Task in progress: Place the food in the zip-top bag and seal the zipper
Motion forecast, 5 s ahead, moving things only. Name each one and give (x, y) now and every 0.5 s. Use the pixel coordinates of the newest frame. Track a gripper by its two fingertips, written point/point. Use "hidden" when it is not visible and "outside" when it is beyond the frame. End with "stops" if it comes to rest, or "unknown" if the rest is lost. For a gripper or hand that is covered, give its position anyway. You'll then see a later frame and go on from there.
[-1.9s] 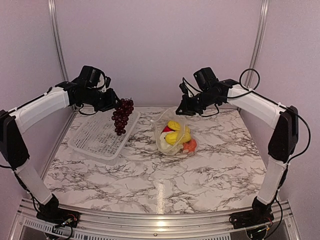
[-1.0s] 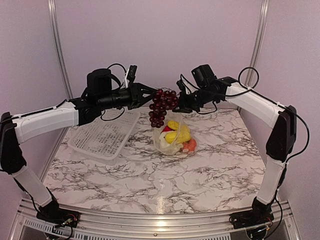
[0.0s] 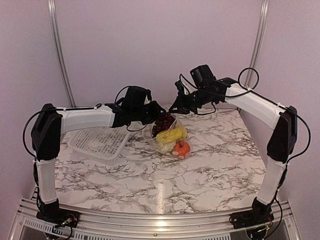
dark red grape bunch: (163, 124) (165, 127) (169, 130) (170, 131) (170, 132) (174, 124) (175, 131) stops
clear dotted zip-top bag: (167, 136) (169, 134) (173, 134) (176, 134) (176, 134) (172, 130) (172, 137) (173, 136) (174, 138) stops
yellow toy corn: (170, 136) (173, 137) (178, 139) (179, 139) (179, 139) (176, 137) (179, 143) stops
orange toy pumpkin: (182, 149) (185, 147) (190, 144) (191, 143) (191, 143) (182, 150) (182, 157) stops
white toy cabbage: (166, 145) (168, 145) (173, 146) (174, 146) (174, 146) (165, 146) (165, 150) (165, 150) stops
robot's left gripper: (162, 115)/(165, 113) (158, 117)/(172, 110) (141, 96)/(159, 90) (143, 124)/(154, 123) (157, 143)/(161, 142) (159, 120)/(159, 120) (162, 133)/(162, 133) (163, 129)/(163, 129) (165, 127)/(165, 127) (164, 126)/(164, 126) (162, 125)/(163, 125)
robot's right gripper: (169, 111)/(169, 111) (172, 112)/(172, 112) (174, 110)/(174, 110) (173, 113)/(173, 113) (173, 114)/(173, 114) (180, 99)/(180, 99) (180, 116)/(180, 116) (177, 112)/(182, 112) (172, 114)/(176, 112) (170, 132)/(176, 126) (167, 137)/(172, 130)

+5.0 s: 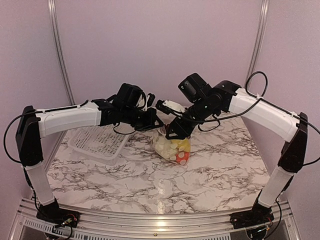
dark red grape bunch: (176, 131) (176, 131) (176, 131) (175, 131) (175, 132) (175, 133) (174, 132) (174, 133) (162, 135) (160, 136) (158, 137)
clear dotted zip-top bag: (172, 140) (171, 139) (171, 139) (171, 139) (171, 140) (172, 141) (172, 141) (172, 139) (163, 143) (161, 144) (161, 145)
yellow toy corn: (178, 141) (178, 141) (178, 141) (178, 140) (179, 141) (180, 142) (180, 141) (177, 142) (169, 143) stops
orange toy pumpkin: (182, 157) (182, 157) (182, 157) (182, 158) (183, 160) (183, 160) (183, 160) (182, 159) (174, 159) stops
white toy cabbage: (166, 148) (165, 148) (165, 147) (165, 147) (166, 149) (166, 149) (166, 149) (166, 152) (160, 156) stops
red toy fruit: hidden hidden hidden hidden hidden hidden hidden (153, 150) (144, 158) (144, 160) (144, 161)
robot's left gripper: (162, 125)/(163, 125) (162, 123)/(163, 123) (163, 122)/(164, 121) (142, 120)/(151, 119) (146, 120)/(153, 124) (159, 118)/(163, 123) (164, 118)/(164, 119) (156, 123)/(156, 123) (149, 128)/(149, 128) (146, 129)/(146, 129) (145, 130)/(145, 130)
robot's right gripper: (167, 138)/(171, 132) (166, 139)/(171, 133) (169, 135)/(170, 134) (172, 129)/(172, 129) (174, 135)/(174, 135) (176, 139)/(176, 138) (179, 139)/(180, 139) (170, 123)/(174, 120) (158, 123)/(163, 120) (149, 121)/(154, 118) (149, 126)/(153, 123)

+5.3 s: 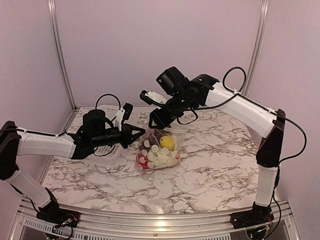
dark red grape bunch: (157, 137) (156, 138) (155, 139) (154, 140) (154, 140) (154, 140) (149, 143) (143, 148) stops
clear dotted zip-top bag: (161, 145) (161, 146) (160, 146) (159, 146) (159, 147) (160, 147) (155, 150) (150, 155) (149, 158) stops
yellow toy corn: (167, 143) (167, 143) (167, 144) (167, 144) (167, 144) (167, 144) (162, 147) (157, 150) (156, 152) (156, 154) (156, 155)
orange toy pumpkin: (174, 157) (174, 157) (173, 158) (173, 158) (173, 158) (172, 158) hidden hidden (163, 166) hidden (162, 172)
white toy cabbage: (161, 157) (161, 157) (160, 158) (161, 158) (161, 158) (161, 158) (157, 162) (152, 166) (151, 168) (151, 170) (149, 170)
red toy fruit: (144, 161) (144, 161) (143, 162) (143, 164) (143, 165) (143, 166) (138, 169) (133, 173) (132, 175) stops
robot's left gripper: (145, 132)/(145, 132) (144, 133)/(144, 133) (143, 133)/(144, 133) (141, 129)/(144, 131) (145, 130)/(147, 132) (146, 131)/(146, 131) (142, 135)/(142, 135) (133, 140)/(133, 140) (129, 146)/(129, 146) stops
robot's right gripper: (150, 127)/(155, 123) (150, 128)/(157, 122) (150, 130)/(151, 129) (150, 131)/(150, 131) (149, 133)/(149, 133) (151, 132)/(151, 132) (148, 121)/(152, 118) (134, 136)/(138, 130) (128, 140)/(130, 133) (126, 144)/(128, 139) (127, 142)/(127, 141)

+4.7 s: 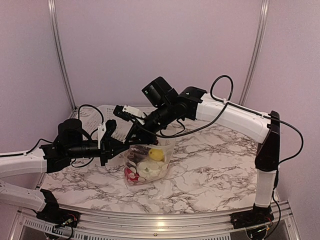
dark red grape bunch: (142, 149) (142, 150) (140, 151) (142, 146) (140, 147) (139, 148) (137, 149) (137, 150) (136, 150) (133, 153) (137, 153)
clear dotted zip-top bag: (148, 160) (147, 160) (145, 158) (146, 153) (143, 155) (141, 157) (139, 158) (139, 159) (138, 159) (139, 161) (143, 162)
yellow toy corn: (156, 155) (155, 156) (152, 159) (154, 151) (151, 151) (148, 151) (146, 152) (147, 155) (146, 155) (146, 155) (149, 157)
orange toy pumpkin: hidden (162, 172) (159, 174) (163, 169) (161, 170) (159, 171) (158, 172) (158, 173) (158, 170) (161, 165) (163, 169)
white toy cabbage: (150, 170) (147, 171) (140, 171) (143, 166) (141, 166) (140, 166) (139, 167) (141, 170) (141, 170) (141, 170) (143, 172)
red toy fruit: (132, 175) (130, 175) (124, 173) (128, 171) (127, 173) (126, 175) (125, 177) (124, 177) (125, 176) (128, 177) (129, 177)
robot's left gripper: (129, 147)/(129, 147) (127, 143)/(127, 143) (121, 140)/(121, 140) (115, 135)/(115, 135) (114, 138)/(114, 138) (114, 140)/(114, 140) (116, 140)/(116, 140) (117, 139)/(117, 139) (115, 132)/(119, 138) (126, 114)/(130, 122) (137, 134)/(140, 142)
robot's right gripper: (126, 143)/(127, 141) (128, 139)/(128, 138) (135, 136)/(136, 135) (153, 129)/(154, 128) (166, 132)/(167, 130) (178, 132)/(180, 128) (166, 145)/(170, 138) (160, 148)/(163, 141) (160, 145)/(160, 145) (153, 142)/(153, 142) (158, 142)/(158, 142)

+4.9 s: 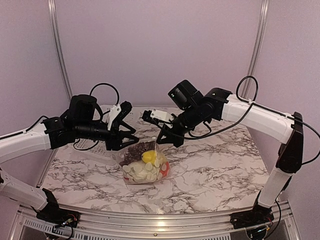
dark red grape bunch: (137, 152) (138, 153) (140, 154) (142, 155) (142, 154) (143, 152) (143, 151) (143, 150) (156, 129) (163, 134) (163, 136)
clear dotted zip-top bag: (142, 161) (144, 162) (145, 163) (146, 164) (146, 164) (146, 162) (146, 161) (146, 160) (161, 138) (163, 146) (162, 148)
yellow toy corn: (149, 157) (152, 158) (153, 159) (155, 160) (155, 159) (155, 159) (154, 158) (154, 156) (169, 134) (172, 146) (172, 149)
orange toy pumpkin: (163, 169) (164, 169) (165, 170) (166, 172) (166, 172) (166, 172) (166, 172) (165, 170) (178, 148) hidden hidden
white toy cabbage: (143, 172) (145, 172) (146, 173) (146, 173) (146, 173) (146, 172) (146, 172) (145, 170) (159, 149) (161, 156) (161, 157)
red toy fruit: (129, 177) (130, 177) (130, 177) (130, 177) (131, 177) (131, 177) (131, 177) (131, 176) (146, 155) stops
robot's left gripper: (135, 132)/(138, 140) (142, 142)/(143, 144) (144, 145)/(144, 145) (144, 146)/(144, 146) (144, 146)/(144, 146) (142, 143)/(142, 143) (141, 143)/(141, 143) (140, 142)/(140, 142) (159, 116)/(159, 116) (164, 136)/(164, 136) (151, 111)/(164, 121)
robot's right gripper: (158, 142)/(158, 142) (159, 144)/(159, 144) (157, 147)/(159, 140) (156, 145)/(157, 141) (157, 143)/(157, 142) (169, 139)/(169, 138) (173, 140)/(173, 138) (176, 139)/(178, 132) (186, 96)/(193, 91) (182, 105)/(190, 102) (187, 100)/(203, 97)

